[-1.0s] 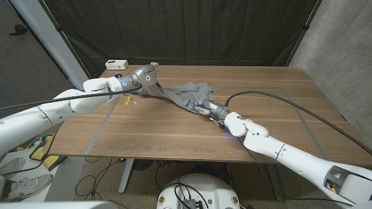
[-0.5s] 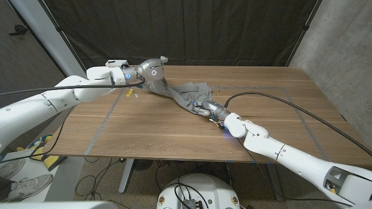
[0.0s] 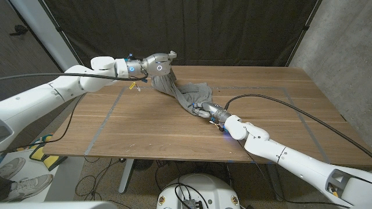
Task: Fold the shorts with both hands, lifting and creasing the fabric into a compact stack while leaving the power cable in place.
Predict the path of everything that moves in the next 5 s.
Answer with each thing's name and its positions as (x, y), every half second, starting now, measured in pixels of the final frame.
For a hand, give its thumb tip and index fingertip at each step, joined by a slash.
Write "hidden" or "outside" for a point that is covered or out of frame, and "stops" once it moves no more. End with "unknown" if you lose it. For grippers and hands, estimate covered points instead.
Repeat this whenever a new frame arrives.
grey shorts: (185, 93) (186, 92) (189, 92) (191, 92) (192, 93) (194, 95) (195, 97) (195, 99) (196, 101) stops
left robot hand: (167, 73)/(170, 70) (174, 70)/(178, 66) (185, 69)/(189, 65) (193, 72)/(196, 68) (198, 76)/(202, 73) (202, 82)/(207, 79) (206, 87)/(211, 85) (205, 92)/(212, 89) (204, 94)/(212, 89) (200, 92)/(208, 85) (196, 90)/(205, 81)
right robot hand: (195, 111)/(192, 105) (195, 112)/(192, 106) (195, 113)/(192, 107) (195, 113)/(192, 106) (195, 113)/(192, 106) (195, 113)/(192, 106) (195, 113)/(192, 106) (194, 114)/(192, 107) (195, 114)/(193, 106) (198, 112)/(195, 105) (203, 109)/(200, 102)

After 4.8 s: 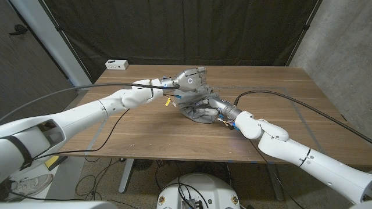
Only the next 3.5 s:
left robot hand: (198, 91)/(206, 82) (193, 89)/(203, 80) (190, 86)/(199, 76) (188, 83)/(196, 71) (185, 78)/(188, 63) (178, 70)/(177, 57) (172, 63)/(166, 52) (169, 59)/(159, 49)
right robot hand: (199, 110)/(196, 104) (208, 106)/(207, 99) (216, 101)/(217, 94) (223, 95)/(223, 90) (226, 92)/(225, 86) (231, 90)/(230, 82) (235, 87)/(234, 77) (238, 86)/(237, 74)

